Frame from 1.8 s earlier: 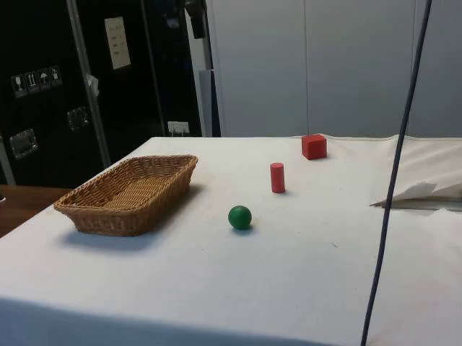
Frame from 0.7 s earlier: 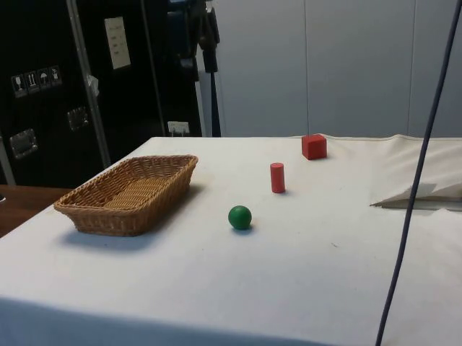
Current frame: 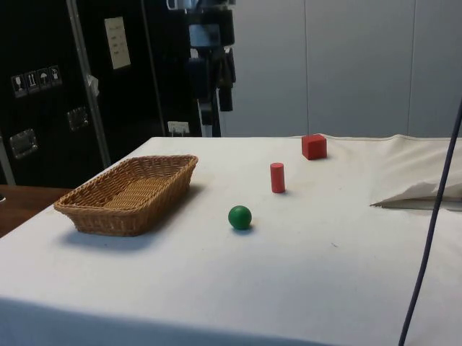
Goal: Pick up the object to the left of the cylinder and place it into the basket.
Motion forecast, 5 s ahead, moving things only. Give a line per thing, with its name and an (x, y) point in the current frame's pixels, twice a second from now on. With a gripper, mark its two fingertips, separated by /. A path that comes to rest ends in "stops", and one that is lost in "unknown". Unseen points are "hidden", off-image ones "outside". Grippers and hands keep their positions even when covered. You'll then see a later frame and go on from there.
green ball: (240, 218) (240, 218) (240, 218) (240, 218) (240, 218) (240, 218) (242, 216) (244, 215) (239, 209) (222, 199) (206, 188)
black two-finger gripper: (208, 123)/(227, 109) (217, 147)/(232, 130) (222, 166)/(237, 147) (228, 185)/(242, 163) (231, 200)/(246, 178) (235, 213)/(250, 190) (238, 220)/(250, 199) (240, 225)/(250, 206) (234, 220)/(242, 203) (216, 211)/(226, 193) (198, 200)/(210, 182)

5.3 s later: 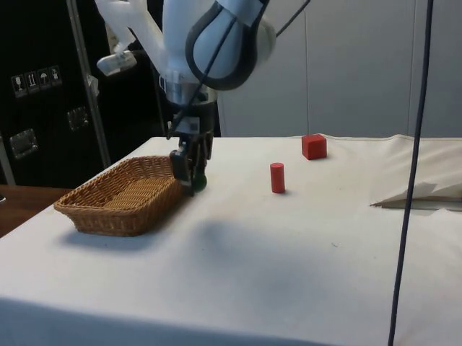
green ball: (196, 182) (178, 169) (161, 166) (149, 173) (144, 181) (141, 186) (145, 187) (152, 187) (159, 187) stops
black two-finger gripper: (188, 193)/(200, 176) (169, 180)/(182, 164) (151, 177)/(165, 160) (139, 184)/(154, 167) (135, 192)/(149, 175) (134, 197)/(147, 180) (130, 193)/(146, 175) (124, 186)/(145, 167) (119, 179)/(144, 159) (119, 168)/(145, 147) (122, 157)/(149, 137)

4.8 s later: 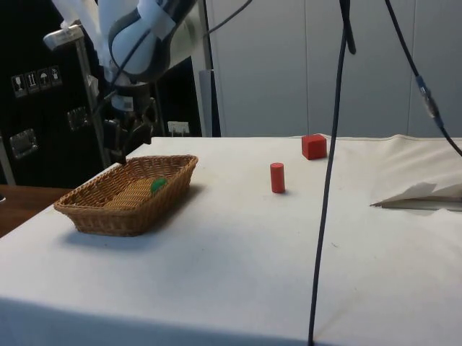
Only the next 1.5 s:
black two-finger gripper: (121, 162)/(147, 142) (124, 149)/(152, 130) (137, 136)/(165, 120) (148, 127)/(176, 111)

